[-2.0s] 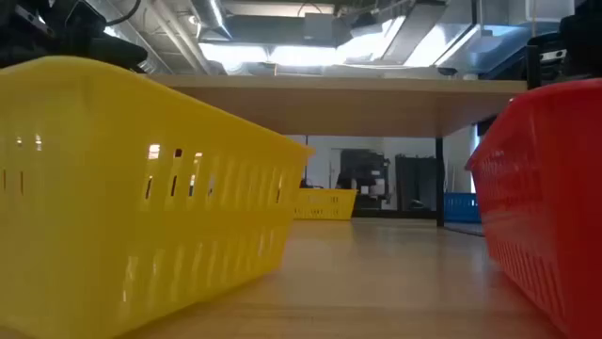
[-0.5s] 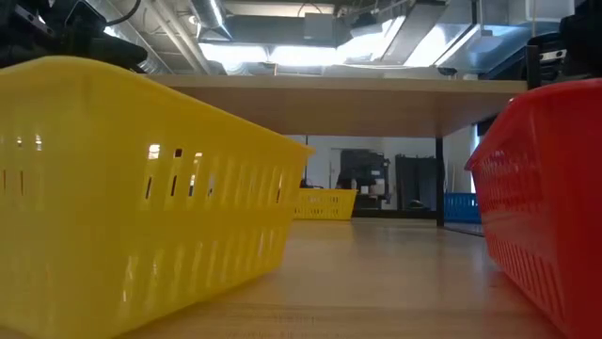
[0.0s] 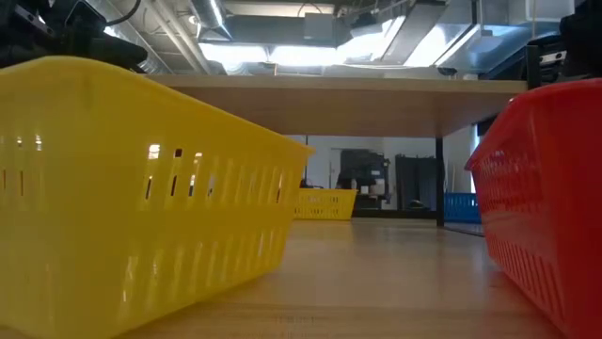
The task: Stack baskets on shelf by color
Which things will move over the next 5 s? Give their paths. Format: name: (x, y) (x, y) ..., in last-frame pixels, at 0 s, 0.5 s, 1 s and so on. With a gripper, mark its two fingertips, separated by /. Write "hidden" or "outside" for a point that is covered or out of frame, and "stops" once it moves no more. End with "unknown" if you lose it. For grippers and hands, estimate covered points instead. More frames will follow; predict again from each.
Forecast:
left gripper: (148, 54)/(141, 58) (163, 37)/(157, 40) (174, 58)/(167, 61) (157, 89)/(147, 89) (148, 109)/(136, 109) (159, 124)/(145, 124) (189, 146)/(169, 146) (211, 171)/(187, 171) (214, 182)/(190, 182) (212, 185)/(188, 185) (211, 187)/(187, 187)
right gripper: (560, 22)/(563, 29) (531, 30)/(535, 36) (519, 37)/(524, 41) (507, 31)/(519, 37) (489, 17)/(523, 27) (486, 13)/(523, 26) stops

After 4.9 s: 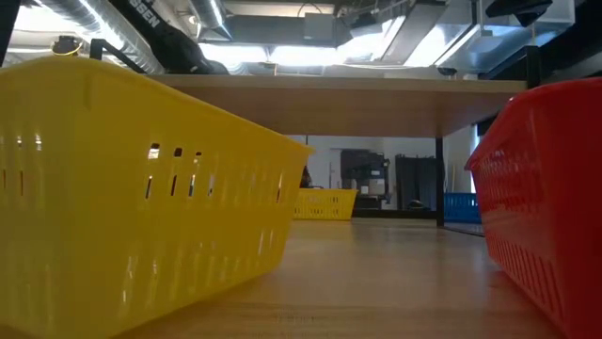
blue plastic basket: hidden hidden hidden hidden hidden (227, 66) (215, 52) (199, 47) (214, 50) (222, 50) (223, 47)
left gripper: (211, 186)/(186, 186) (211, 190)/(188, 190) (203, 196)/(194, 196) (201, 188)/(196, 188) (220, 118)/(214, 118) (219, 69)/(213, 69) (189, 54)/(182, 54) (157, 48)/(150, 48) (167, 60)/(159, 62) (173, 65)/(165, 68) (172, 62)/(163, 66)

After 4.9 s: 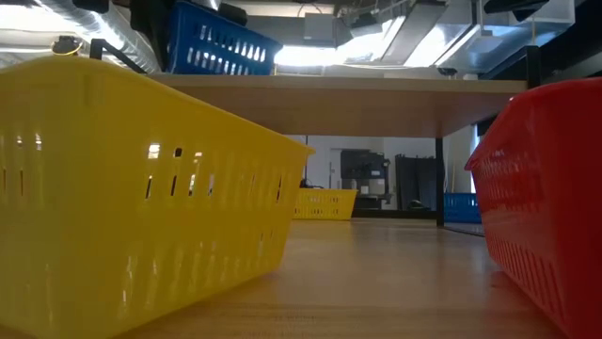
blue plastic basket: (222, 46) (226, 48) (225, 46) (223, 44) (223, 44) (223, 44) (223, 44) (223, 44) (223, 44) (203, 44) (186, 45)
left gripper: (170, 64)/(163, 68) (178, 53)/(163, 60) outside outside outside outside outside outside outside outside outside
right gripper: (484, 10)/(519, 21) (485, 8)/(519, 19) (484, 4)/(517, 18) (483, 3)/(516, 17) outside outside outside (328, 48)/(383, 52) (304, 65)/(351, 73) (263, 58)/(325, 78) (256, 50)/(323, 70)

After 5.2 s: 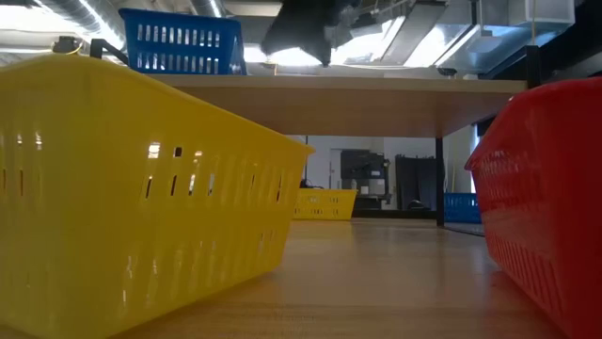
yellow plastic basket: (322, 204) (322, 204) (322, 204) (322, 204) (322, 204) (323, 204) (328, 196) (326, 166) (331, 151) hidden (318, 40)
left gripper: outside outside outside (199, 42)/(186, 42) (202, 46)/(188, 46) (203, 47)/(190, 47) (203, 47)/(190, 47) (203, 47)/(190, 47) (203, 48)/(190, 48) (203, 51)/(189, 51) (202, 56)/(187, 56)
right gripper: (263, 52)/(326, 66) (314, 71)/(359, 71) (341, 108)/(365, 106) (342, 155)/(356, 155) (344, 188)/(357, 188) (343, 196)/(353, 196) (334, 191)/(341, 192) (339, 155)/(344, 156) (351, 119)/(356, 119) (352, 82)/(358, 82) (342, 56)/(349, 56)

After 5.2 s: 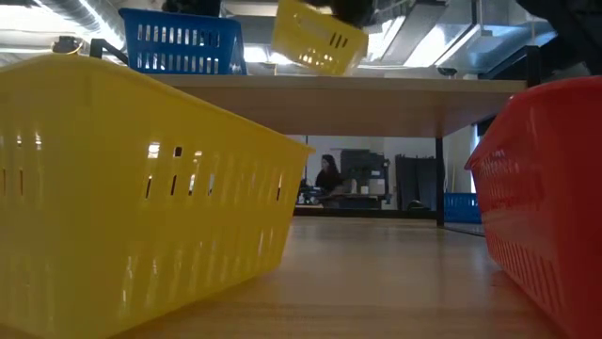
yellow plastic basket: (318, 40) (315, 40) (305, 51) (301, 49) stops
left gripper: (201, 58)/(186, 58) (202, 60)/(187, 60) (202, 60)/(187, 60) (203, 60)/(188, 60) (217, 27)/(198, 27) outside outside outside outside outside outside
right gripper: (339, 45)/(346, 46) (329, 64)/(337, 64) (320, 72)/(331, 72) (325, 49)/(339, 47) outside outside (519, 68)/(539, 72) (517, 121)/(541, 121) (497, 135)/(521, 135) (512, 134)/(537, 134) (529, 146)/(553, 146)

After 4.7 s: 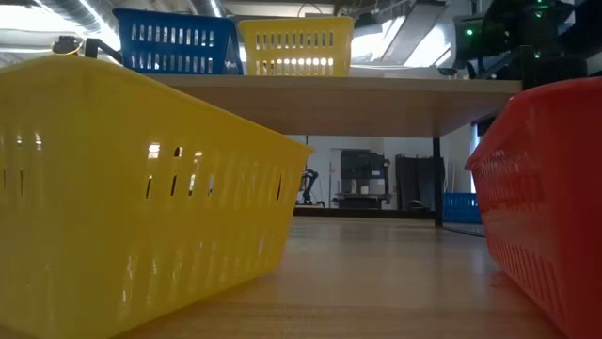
blue plastic basket: (178, 45) (178, 45) (178, 45) (178, 45) (178, 45) (176, 45) (170, 44) (162, 44) stops
yellow plastic basket: (296, 49) (296, 49) (296, 49) (296, 49) (296, 49) (294, 49) (288, 49) (281, 50) stops
red plastic basket: hidden hidden hidden hidden hidden (499, 122) (475, 95) (436, 49) (408, 27) (399, 41) (390, 55)
wooden shelf with black frame: (312, 121) (312, 121) (312, 121) (312, 121) (312, 121) (309, 121) (302, 121) (294, 121) (289, 121) stops
right gripper: (525, 132)/(549, 132) (532, 155)/(555, 155) (535, 174)/(555, 174) (532, 186)/(543, 186) (525, 164)/(532, 164) (518, 122)/(525, 122) (490, 78)/(497, 78) (447, 31)/(454, 33) (414, 15)/(422, 16) (394, 42)/(404, 43) (374, 70)/(386, 70)

